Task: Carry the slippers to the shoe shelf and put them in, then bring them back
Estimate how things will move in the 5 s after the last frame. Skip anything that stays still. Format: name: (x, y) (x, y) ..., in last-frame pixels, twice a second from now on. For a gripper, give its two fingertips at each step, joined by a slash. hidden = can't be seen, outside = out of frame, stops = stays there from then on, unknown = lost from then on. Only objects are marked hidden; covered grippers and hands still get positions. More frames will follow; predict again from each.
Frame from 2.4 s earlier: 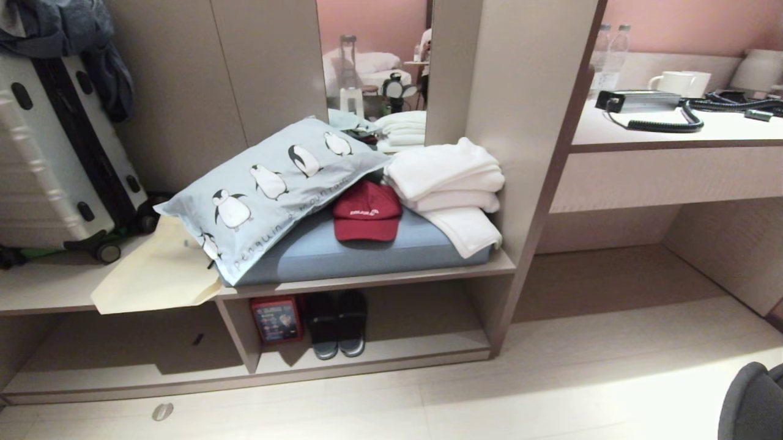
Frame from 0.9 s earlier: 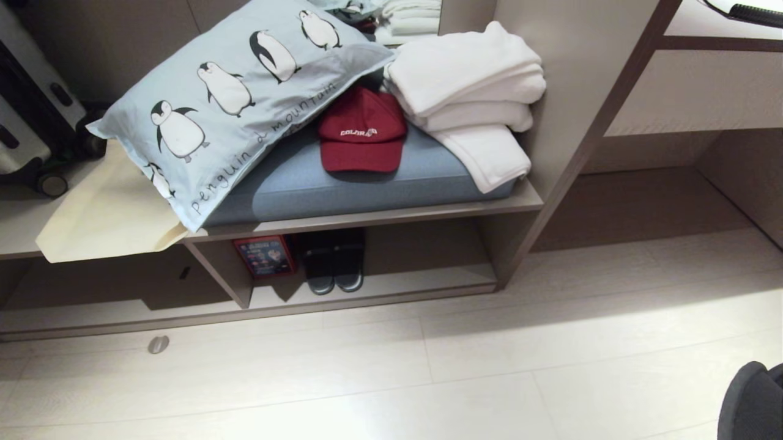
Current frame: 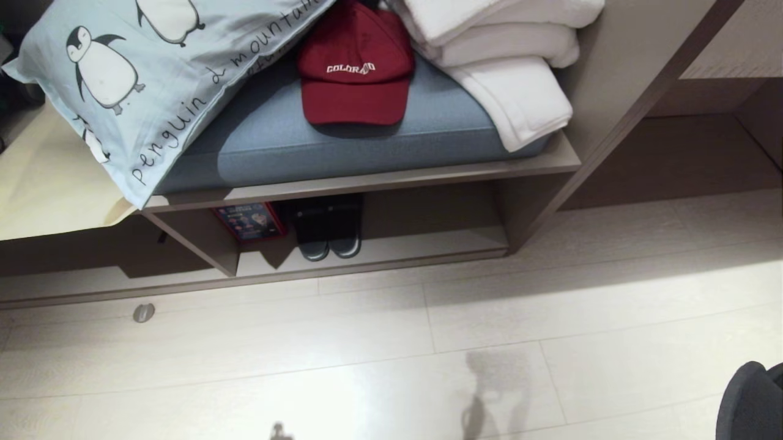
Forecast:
pair of grey-blue fabric slippers: (759, 409) (759, 409) (759, 409) (759, 409) (758, 409) (759, 402) (763, 389) (733, 333) (673, 237) (629, 150) (597, 89)
robot's right gripper: outside outside outside outside outside outside outside (762, 321)/(765, 320) (643, 156)/(646, 155) (621, 75)/(623, 75) (601, 24)/(604, 24)

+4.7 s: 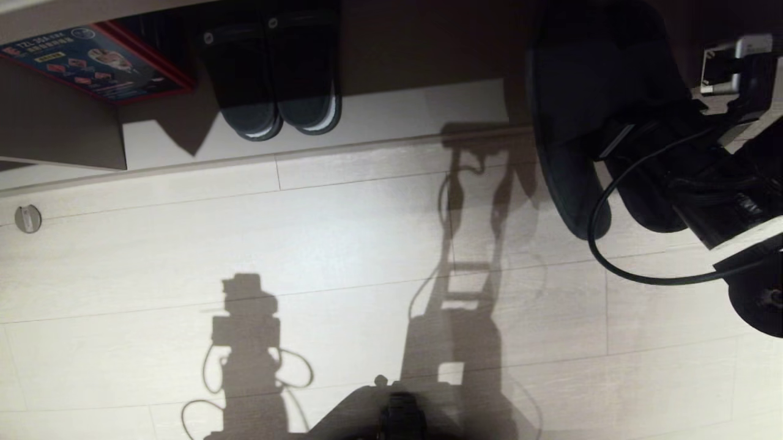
pair of grey-blue fabric slippers: (608, 110) (587, 72) (569, 55) (552, 55) (546, 58) (543, 62) stops
robot's right gripper: (606, 72)/(608, 71) (591, 9)/(594, 9) outside (559, 2)/(564, 2) (547, 2)/(586, 2) (533, 21)/(586, 19) (527, 43)/(586, 36) (552, 66)/(604, 56) (669, 109)/(672, 108) outside outside

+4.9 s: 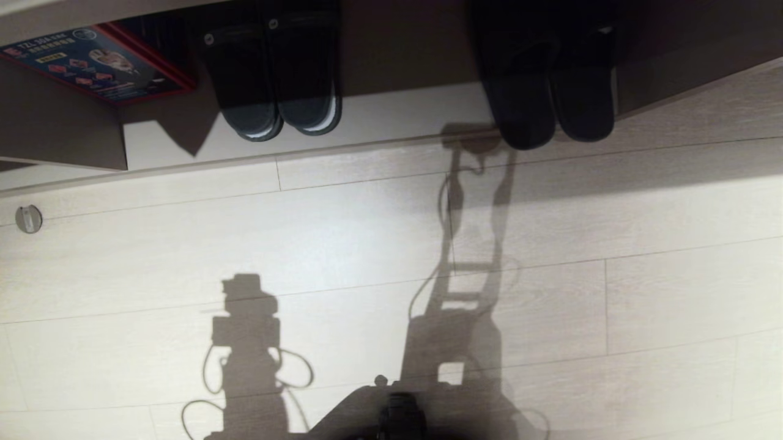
pair of grey-blue fabric slippers: (543, 64) (543, 64) (543, 64) (543, 64) (543, 64) (543, 64) (543, 64) (543, 64) (543, 63) (543, 62) (578, 97)
robot's right gripper: outside outside outside outside outside (704, 167)/(731, 160) (598, 82)/(655, 68) (549, 67)/(611, 52) (528, 43)/(590, 29) (534, 35)/(563, 29) (545, 40)/(547, 39)

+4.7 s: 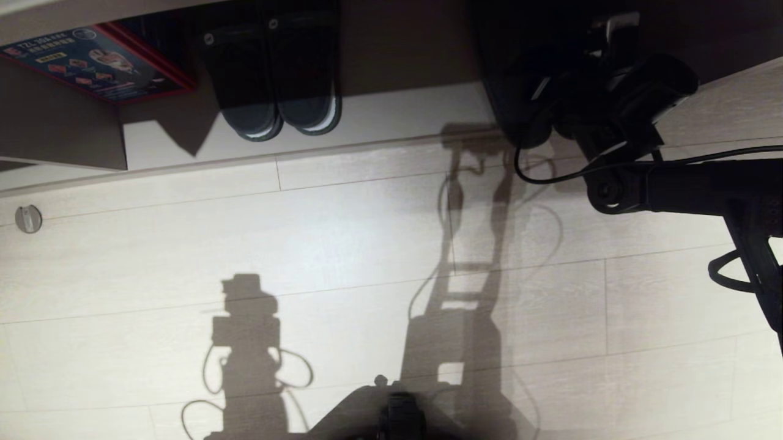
pair of grey-blue fabric slippers: (543, 61) (595, 115) (647, 169) (697, 226) (722, 315) (741, 388) (732, 395) (724, 402) stops
robot's right gripper: (545, 34)/(546, 34) (549, 48)/(551, 47) (585, 112)/(587, 111) (715, 182)/(718, 180) outside outside outside stops

